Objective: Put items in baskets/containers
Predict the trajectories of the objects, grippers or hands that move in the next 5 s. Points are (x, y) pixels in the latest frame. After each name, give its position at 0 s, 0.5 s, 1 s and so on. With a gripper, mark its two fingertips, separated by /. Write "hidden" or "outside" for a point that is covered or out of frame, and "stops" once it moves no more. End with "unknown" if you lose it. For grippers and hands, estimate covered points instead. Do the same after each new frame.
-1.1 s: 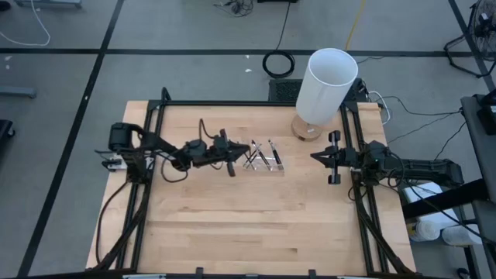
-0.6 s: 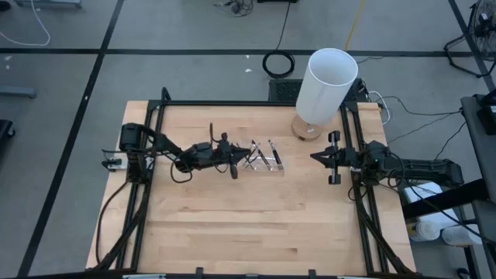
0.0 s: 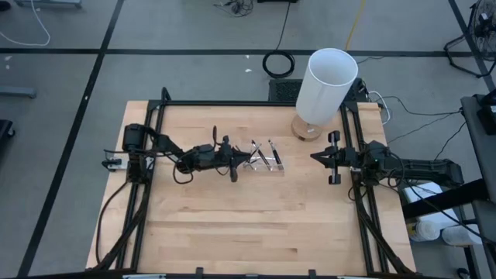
robot's left gripper: (252, 155)/(252, 156) (250, 152)/(251, 156) (239, 145)/(240, 152) (195, 148)/(195, 148) (195, 155)/(195, 156) (196, 158)/(196, 158) (196, 155)/(196, 155) stops

